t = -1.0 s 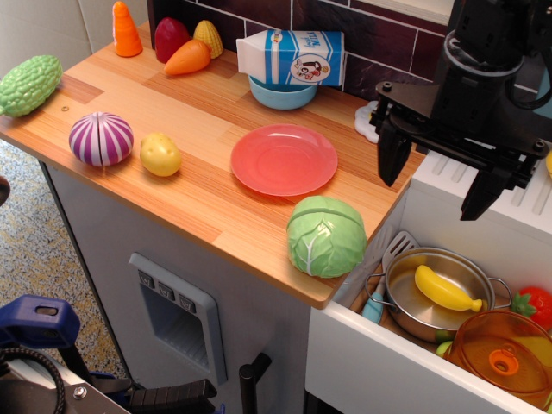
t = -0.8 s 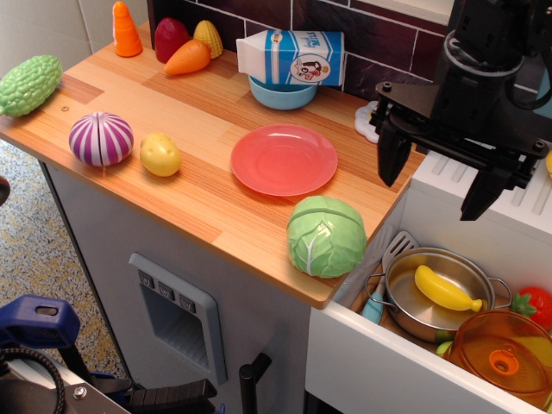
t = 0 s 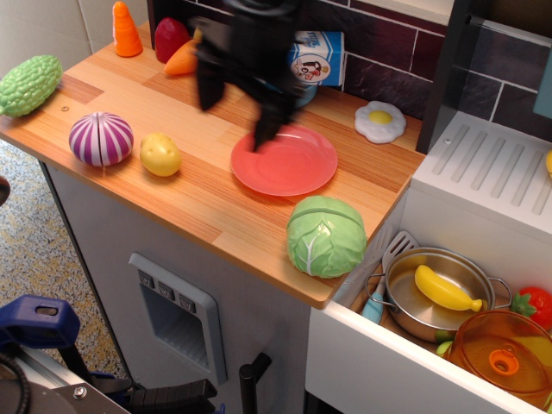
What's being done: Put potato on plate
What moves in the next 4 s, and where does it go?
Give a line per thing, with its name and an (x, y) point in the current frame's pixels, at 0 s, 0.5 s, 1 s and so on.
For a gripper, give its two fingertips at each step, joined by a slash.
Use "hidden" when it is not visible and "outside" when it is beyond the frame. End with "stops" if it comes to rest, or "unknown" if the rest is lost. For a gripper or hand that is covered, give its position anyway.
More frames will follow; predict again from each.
yellow toy potato: (160, 154) (160, 154) (160, 154) (160, 154) (162, 154) (166, 156) (170, 153) (207, 145) (275, 128)
black robot gripper: (205, 110)/(257, 150) (149, 103)/(200, 135) (154, 114)/(204, 139) (140, 132)/(193, 158) (138, 148)/(191, 173) (144, 159)/(193, 178) (150, 160)/(191, 174) (189, 150)/(225, 169) (260, 130)/(291, 154)

